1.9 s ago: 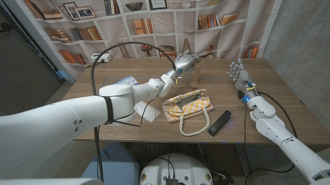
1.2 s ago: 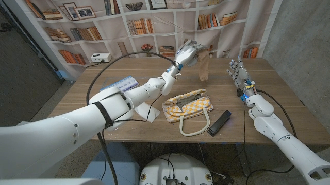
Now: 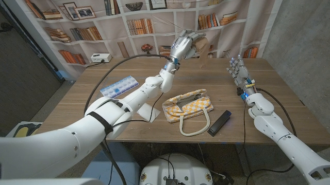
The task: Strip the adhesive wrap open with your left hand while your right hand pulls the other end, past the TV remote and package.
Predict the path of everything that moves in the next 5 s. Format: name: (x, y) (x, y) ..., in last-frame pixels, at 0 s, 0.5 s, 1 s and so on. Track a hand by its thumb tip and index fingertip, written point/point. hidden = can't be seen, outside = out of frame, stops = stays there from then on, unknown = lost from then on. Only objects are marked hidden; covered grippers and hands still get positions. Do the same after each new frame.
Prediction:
tan adhesive bandage wrap: (202, 48) (202, 43) (203, 40) (203, 40) (202, 39) (203, 36) (203, 37) (197, 39) (187, 38) (182, 40) (178, 43)
left robot hand: (195, 47)/(206, 34) (193, 43)/(204, 27) (194, 41)/(203, 19) (195, 40)/(201, 16) (196, 39)/(202, 13) (196, 39)/(200, 11) (194, 39)/(197, 11) (188, 43)/(188, 10) (180, 44)/(179, 13) (178, 46)/(178, 20) (175, 49)/(177, 26)

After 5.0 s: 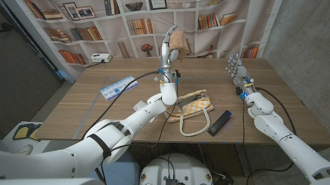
tan adhesive bandage wrap: (178, 43) (174, 44) (168, 45) (165, 46) (163, 46) (164, 46) (165, 46) (167, 47) (169, 47) (171, 48) (173, 49)
left robot hand: (175, 49)/(177, 26) (171, 50)/(172, 29) (166, 52)/(166, 31) (163, 52)/(162, 32) (161, 52)/(161, 32) (162, 52)/(163, 32) (164, 53)/(165, 32) (165, 54)/(167, 32) (166, 55)/(169, 32) (168, 55)/(172, 33) (170, 56)/(174, 34)
right robot hand: (225, 68)/(237, 54) (224, 68)/(235, 54) (219, 66)/(229, 52) (212, 65)/(222, 51) (204, 64)/(214, 51) (197, 64)/(203, 52) (192, 64)/(194, 52) (187, 64)/(188, 51) (183, 63)/(183, 50) (180, 65)/(181, 51) (176, 67)/(181, 53)

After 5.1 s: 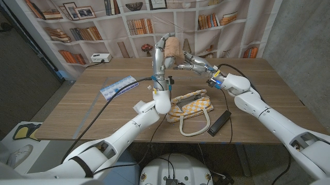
tan adhesive bandage wrap: (173, 49) (174, 50) (174, 50) (175, 50) (173, 51) (170, 52) (168, 52) (167, 53) (167, 53) (168, 53) (169, 51)
left robot hand: (171, 56)/(174, 34) (171, 57)/(175, 35) (171, 57)/(175, 35) (171, 58)/(176, 35) (168, 58)/(172, 36) (164, 59)/(167, 37) (160, 60)/(162, 37) (158, 60)/(158, 38) (156, 61)/(155, 38) (153, 60)/(152, 37) (150, 58)/(144, 34)
right robot hand: (174, 68)/(181, 53) (172, 70)/(181, 54) (173, 71)/(182, 55) (176, 73)/(183, 56) (181, 72)/(185, 57) (185, 71)/(186, 57) (189, 71)/(187, 57) (191, 71)/(187, 58) (195, 69)/(191, 56) (200, 68)/(196, 54) (203, 67)/(200, 53)

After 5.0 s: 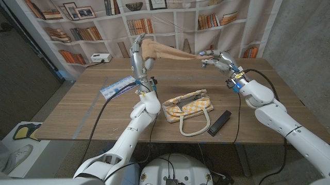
tan adhesive bandage wrap: (169, 51) (168, 52) (168, 53) (168, 53) (169, 55) (170, 57) (171, 58) (174, 62) (177, 64) (179, 66) (180, 65)
left robot hand: (150, 58)/(144, 34) (146, 58)/(139, 35) (143, 58)/(134, 35) (139, 59)/(130, 38) (136, 61)/(126, 40) (133, 64)/(123, 42) (130, 66)/(120, 44) (128, 69)/(118, 47) (126, 72)/(117, 50) (123, 71)/(113, 52) (120, 72)/(110, 53)
right robot hand: (203, 67)/(200, 53) (205, 66)/(202, 53) (207, 65)/(205, 53) (212, 66)/(209, 53) (217, 67)/(215, 54) (221, 69)/(221, 55) (226, 70)/(226, 55) (231, 71)/(232, 57) (238, 72)/(239, 58) (243, 71)/(245, 57) (246, 71)/(249, 57)

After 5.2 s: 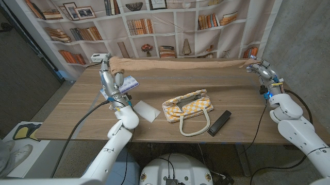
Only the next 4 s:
tan adhesive bandage wrap: (180, 65) (180, 68) (180, 69) (180, 69) (181, 70) (182, 70) stops
left robot hand: (119, 72)/(109, 53) (117, 74)/(107, 56) (117, 74)/(106, 56) (116, 74)/(106, 55) (116, 75)/(106, 55) (115, 76)/(106, 57) (114, 78)/(106, 58) stops
right robot hand: (247, 71)/(251, 57) (249, 72)/(252, 58) (248, 73)/(252, 60) (249, 74)/(253, 61) (252, 76)/(257, 62) (254, 77)/(259, 63) (256, 78)/(261, 64) (258, 79)/(263, 64) (259, 79)/(265, 65)

